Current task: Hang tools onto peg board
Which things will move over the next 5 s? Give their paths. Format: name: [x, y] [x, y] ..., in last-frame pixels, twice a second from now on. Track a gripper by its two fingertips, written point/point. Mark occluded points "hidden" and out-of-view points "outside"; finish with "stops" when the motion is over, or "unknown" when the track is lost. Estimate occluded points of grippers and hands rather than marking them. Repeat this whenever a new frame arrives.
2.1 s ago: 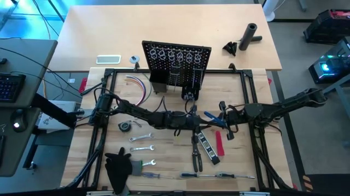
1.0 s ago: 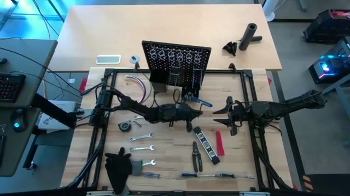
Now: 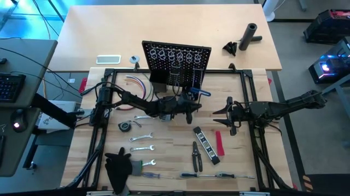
robot's left gripper: [201, 106]/[201, 106] [201, 104]/[201, 104] [200, 101]/[200, 102] [200, 101]/[200, 102] [198, 101]/[200, 105] [198, 108]/[200, 112] [194, 117]/[197, 120] [194, 123]/[196, 127] stops
robot's right gripper: [213, 119]/[212, 114] [213, 119]/[212, 114] [213, 120]/[212, 114] [213, 120]/[212, 114] [213, 119]/[212, 113] [211, 114]/[211, 108] [205, 111]/[205, 106] [201, 103]/[202, 98] [199, 98]/[200, 93] [195, 98]/[196, 94] [195, 97]/[195, 97]

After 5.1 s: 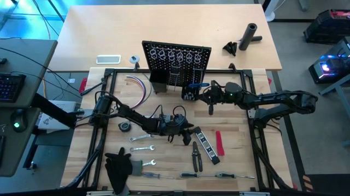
blue-handled pliers: [198, 85] [198, 85] [198, 85] [198, 86] [198, 86] [196, 83] [196, 83] [196, 79] [198, 74] [198, 72] [198, 71]
robot's right gripper: [195, 97]/[195, 97] [198, 101]/[198, 101] [202, 97]/[203, 93] [198, 95]/[199, 90] [196, 94]/[197, 90] [194, 90]/[195, 89] [194, 91]/[194, 90] [194, 86]/[194, 86] [196, 81]/[196, 81] [195, 81]/[195, 80] [195, 79]/[196, 78]

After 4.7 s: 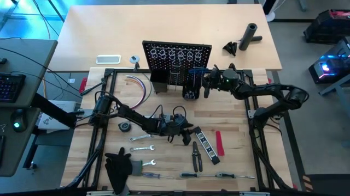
robot's left gripper: [193, 125]/[196, 130] [193, 125]/[196, 130] [192, 129]/[195, 134] [189, 138]/[191, 143] [187, 141]/[189, 146] [177, 133]/[179, 139] [157, 124]/[160, 130] [165, 135]/[166, 141] [174, 145]/[173, 151] [182, 157]/[181, 163] [188, 159]/[187, 165]
robot's right gripper: [195, 80]/[195, 79] [195, 79]/[196, 79] [194, 83]/[196, 79] [194, 86]/[196, 81] [199, 88]/[201, 83] [205, 99]/[206, 93] [205, 116]/[204, 110] [204, 142]/[202, 135] [198, 163]/[197, 156] [195, 165]/[197, 159] [198, 160]/[201, 156]

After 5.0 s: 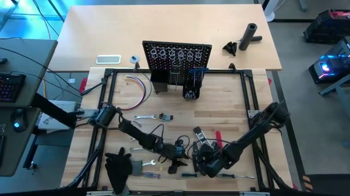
black wire stripper: [197, 157] [197, 157] [196, 153] [194, 150] [192, 148] [192, 141] stops
robot's left gripper: [188, 159]/[187, 165] [188, 160]/[187, 166] [188, 156]/[187, 162] [185, 153]/[185, 159] [175, 143]/[174, 147] [174, 140]/[174, 146] [179, 147]/[179, 153] [180, 148]/[179, 154] [180, 144]/[180, 149] [181, 141]/[182, 146] [180, 140]/[182, 145]
robot's right gripper: [198, 160]/[201, 156] [197, 157]/[200, 153] [196, 148]/[197, 145] [195, 145]/[196, 144] [194, 144]/[194, 143] [192, 143]/[192, 143] [192, 143]/[195, 137] [192, 141]/[193, 140] [193, 140]/[193, 139] [192, 140]/[192, 140] [192, 144]/[193, 140]

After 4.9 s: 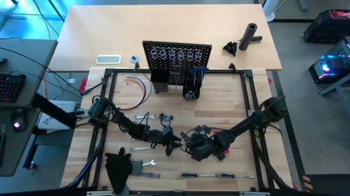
black wire stripper: [192, 143] [191, 145] [191, 145] [190, 145] [190, 145] [190, 145] [190, 144] [189, 144] [188, 143] [185, 142] [182, 140]
robot's left gripper: [180, 140]/[182, 145] [180, 139]/[182, 143] [179, 138]/[181, 143] [178, 137]/[178, 143] [176, 138]/[176, 143] [176, 140]/[175, 143] [177, 141]/[176, 143] [177, 142]/[177, 142] [177, 143]/[177, 143] [177, 141]/[176, 143] [170, 130]/[170, 135]

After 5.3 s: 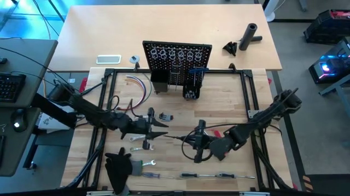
black wire stripper: [179, 138] [177, 136] [175, 133] [173, 133] [172, 133] [173, 133] [172, 122] [169, 96] [168, 75] [172, 72] [175, 70]
robot's left gripper: [169, 128]/[168, 133] [168, 130]/[168, 135] [167, 131]/[166, 138] [167, 128]/[165, 137] [172, 131]/[171, 136] [170, 134]/[170, 135] [166, 123]/[166, 124] [174, 89]/[174, 90] [174, 70]/[174, 71] [176, 65]/[176, 66] [178, 65]/[178, 66]
robot's right gripper: [182, 139]/[182, 138] [178, 136]/[178, 135] [178, 134]/[178, 133] [176, 134]/[176, 133] [175, 133]/[175, 132] [175, 133]/[175, 132] [180, 126]/[182, 120] [189, 128]/[191, 122] [194, 130]/[196, 125] [193, 126]/[195, 121] [193, 124]/[194, 120]

